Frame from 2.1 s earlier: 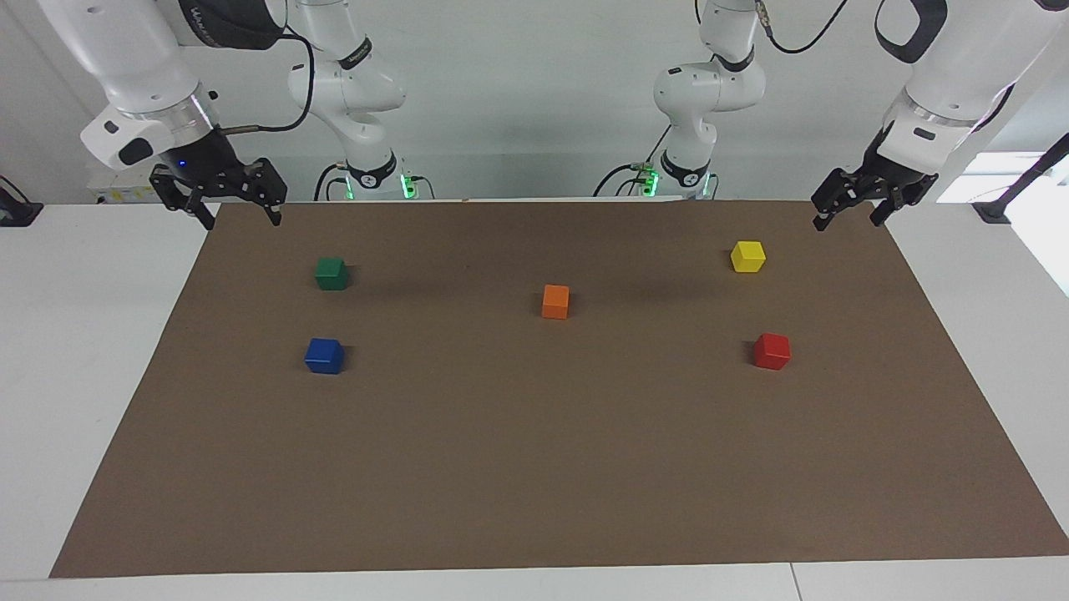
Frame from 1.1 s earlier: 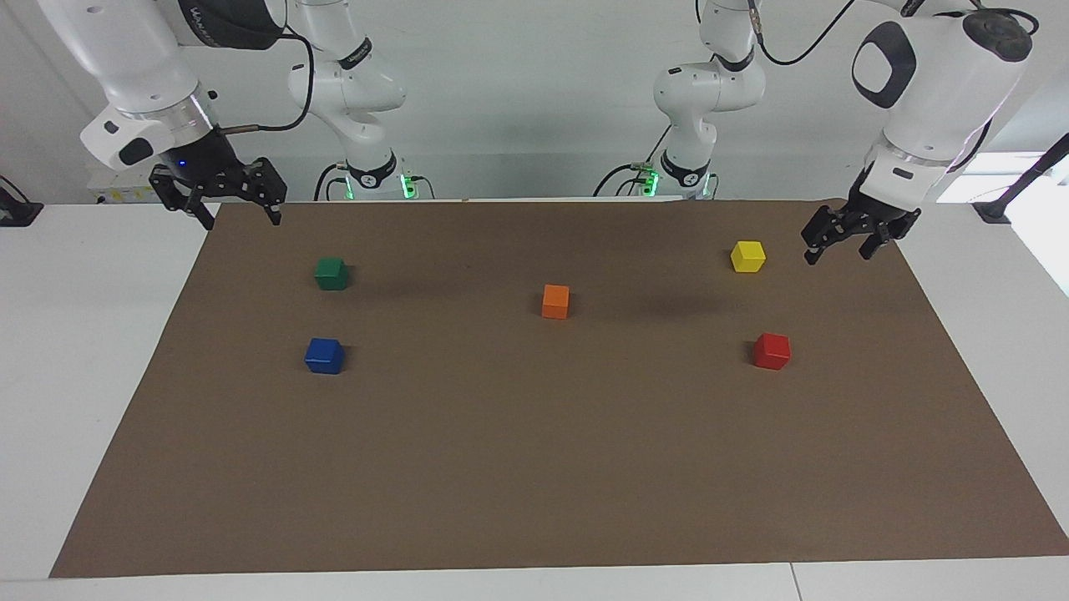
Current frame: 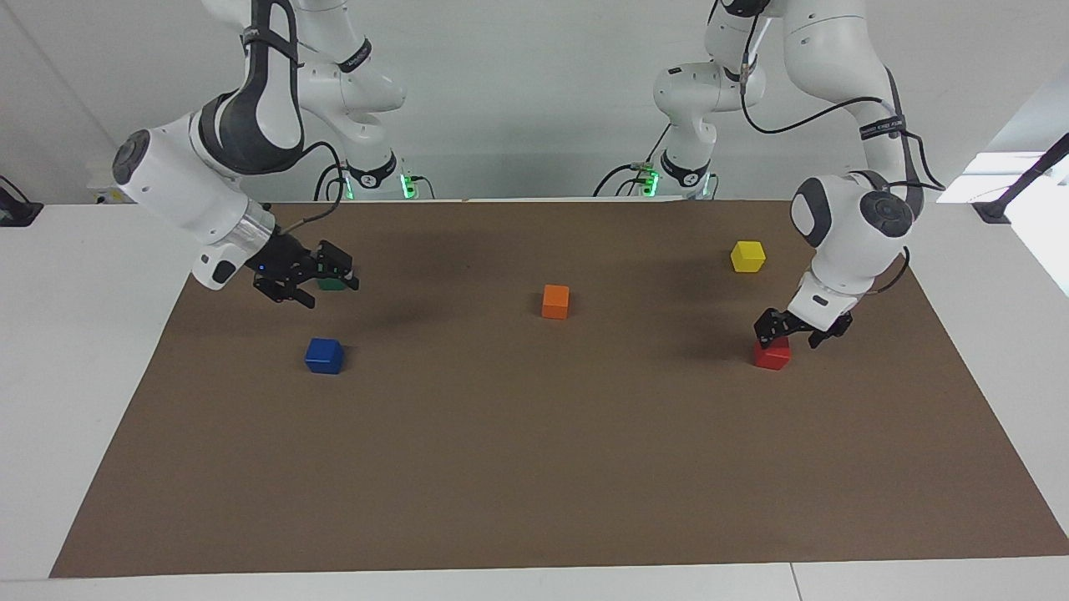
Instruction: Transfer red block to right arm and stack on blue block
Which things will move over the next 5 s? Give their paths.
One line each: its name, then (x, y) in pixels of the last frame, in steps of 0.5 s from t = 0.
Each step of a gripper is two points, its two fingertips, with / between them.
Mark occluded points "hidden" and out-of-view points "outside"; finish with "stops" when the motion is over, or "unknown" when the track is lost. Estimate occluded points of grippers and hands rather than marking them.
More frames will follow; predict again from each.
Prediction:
red block: (770, 351) (770, 351) (771, 352) (731, 289) (645, 230) (577, 212) (544, 220) (536, 216) (534, 214) (540, 215) (551, 217)
robot's left gripper: (765, 347)/(810, 345) (748, 351)/(792, 350) (757, 355)/(782, 354) (737, 305)/(758, 297) (633, 232)/(644, 215) (570, 226)/(571, 201) (548, 242)/(541, 216) (533, 232)/(529, 207) (532, 229)/(528, 206) (565, 246)/(556, 206) (711, 290)/(701, 257)
robot's right gripper: (315, 303)/(356, 286) (374, 315)/(398, 288) (433, 305)/(437, 268) (488, 277)/(473, 239) (539, 238)/(504, 207) (541, 232)/(500, 209) (548, 228)/(506, 207) (557, 223)/(513, 202) (558, 221)/(533, 208) (561, 228)/(536, 214) (570, 230)/(547, 213)

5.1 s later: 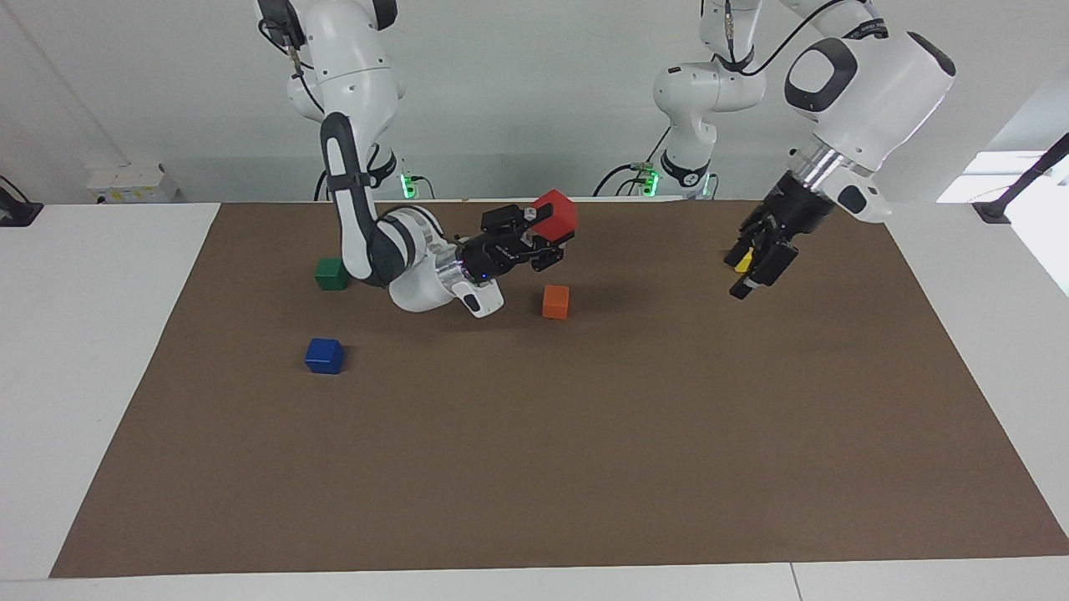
red block: (553, 217) (532, 208) (470, 232) (380, 265) (323, 294) (315, 322) (316, 335) stops
robot's left gripper: (738, 295)/(730, 265) (784, 300)/(812, 276) (844, 258)/(898, 244) (833, 247)/(888, 235) (824, 238)/(880, 228) (826, 213)/(884, 206) (835, 226)/(892, 221) (827, 225)/(884, 220) (818, 222)/(875, 218) stops
robot's right gripper: (575, 229)/(554, 210) (553, 226)/(548, 201) (478, 255)/(491, 232) (366, 284)/(394, 272) (312, 309)/(343, 308) (300, 335)/(330, 336) (303, 349)/(333, 351) (302, 354)/(332, 356) (300, 354)/(330, 357) (284, 351)/(333, 356) (254, 316)/(312, 314)

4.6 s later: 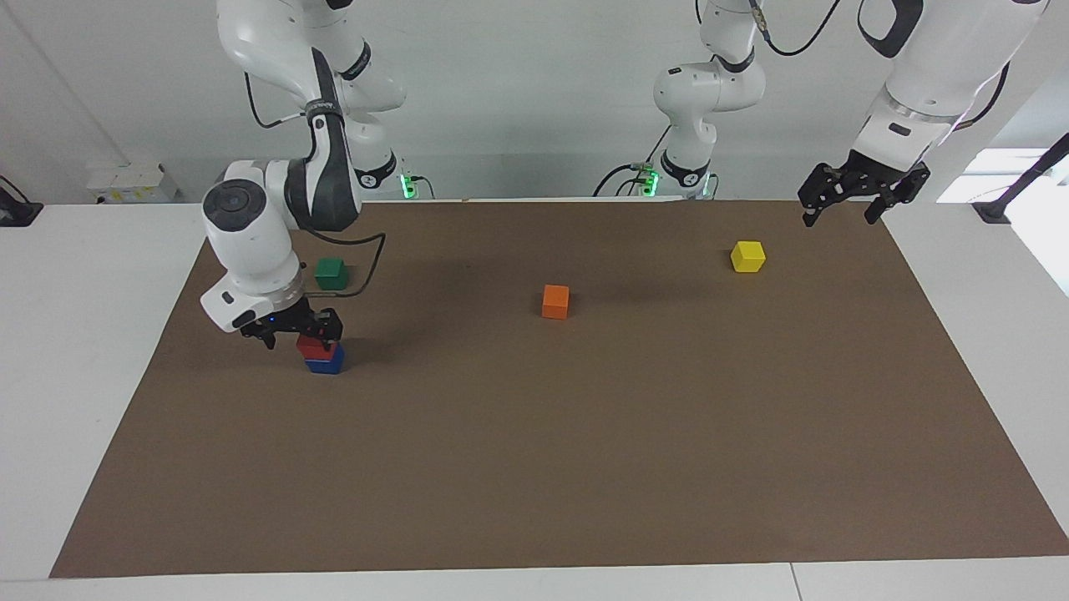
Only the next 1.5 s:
robot's right gripper: (275, 346)/(327, 348) (252, 296)/(311, 292) (234, 229)/(295, 226) (218, 211)/(279, 210)

